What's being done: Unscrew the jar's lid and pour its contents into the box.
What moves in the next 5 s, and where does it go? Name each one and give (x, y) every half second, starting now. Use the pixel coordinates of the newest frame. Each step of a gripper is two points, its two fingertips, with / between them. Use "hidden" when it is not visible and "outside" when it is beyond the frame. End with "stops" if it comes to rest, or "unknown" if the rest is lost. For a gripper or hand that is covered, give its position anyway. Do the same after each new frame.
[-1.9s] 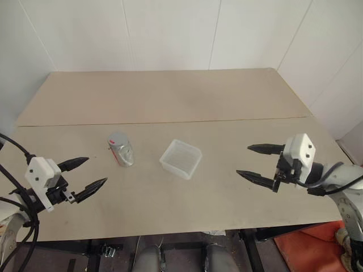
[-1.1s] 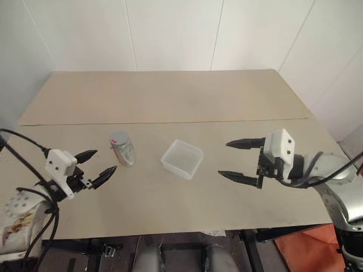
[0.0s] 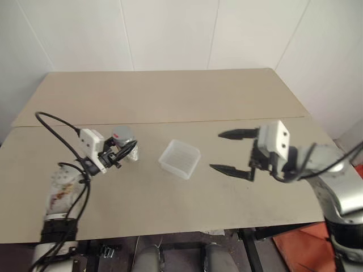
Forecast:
silver jar with red label: (126, 145) (149, 144) (161, 138) (161, 141) (161, 146) (161, 142) (160, 140) (159, 140) (159, 139) (152, 136) (156, 138)
grey lid with red mark: (122, 134) (147, 128) (158, 122) (159, 125) (160, 130) (159, 126) (158, 124) (157, 123) (157, 122) (150, 119) (153, 122)
left gripper: (121, 136)/(137, 141) (153, 130)/(161, 144) (163, 125)/(170, 141) (164, 126)/(171, 143) (165, 130)/(172, 150) (165, 128)/(171, 144) (164, 126)/(170, 142) (163, 125)/(169, 141) (162, 124)/(169, 140) (156, 121)/(164, 136) (159, 123)/(166, 139)
right gripper: (217, 135)/(209, 165) (163, 107)/(153, 134) (158, 110)/(149, 134) (151, 115)/(149, 134) (146, 120)/(153, 144) (150, 108)/(143, 136) (151, 105)/(142, 133) (152, 104)/(143, 132) (149, 103)/(139, 131) (169, 100)/(158, 123) (164, 104)/(154, 132)

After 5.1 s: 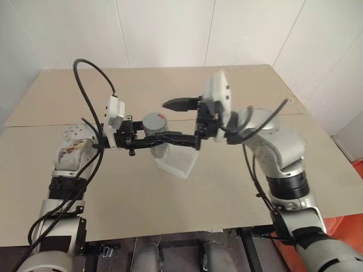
silver jar with red label: (157, 138) (159, 137) (156, 135) (155, 137) (157, 137) (156, 139) (150, 128) (166, 102) (174, 104) (160, 116) (146, 127)
grey lid with red mark: (155, 122) (156, 121) (154, 119) (153, 120) (155, 121) (161, 95) (220, 150) (222, 157) stops
left gripper: (161, 124)/(167, 140) (162, 123)/(169, 139) (159, 122)/(166, 137) (159, 123)/(167, 138) (161, 124)/(168, 139) (161, 127)/(168, 142) (153, 116)/(162, 130) (173, 106)/(180, 101) (179, 114)/(188, 107) (161, 118)/(173, 116) (142, 122)/(158, 125)
right gripper: (162, 105)/(152, 135) (150, 103)/(140, 129) (165, 104)/(154, 129) (178, 108)/(168, 134) (158, 109)/(149, 135) (159, 87)/(150, 105) (220, 146)/(212, 154) (219, 142)/(210, 159) (215, 140)/(206, 161) (213, 136)/(204, 157) (211, 132)/(201, 153)

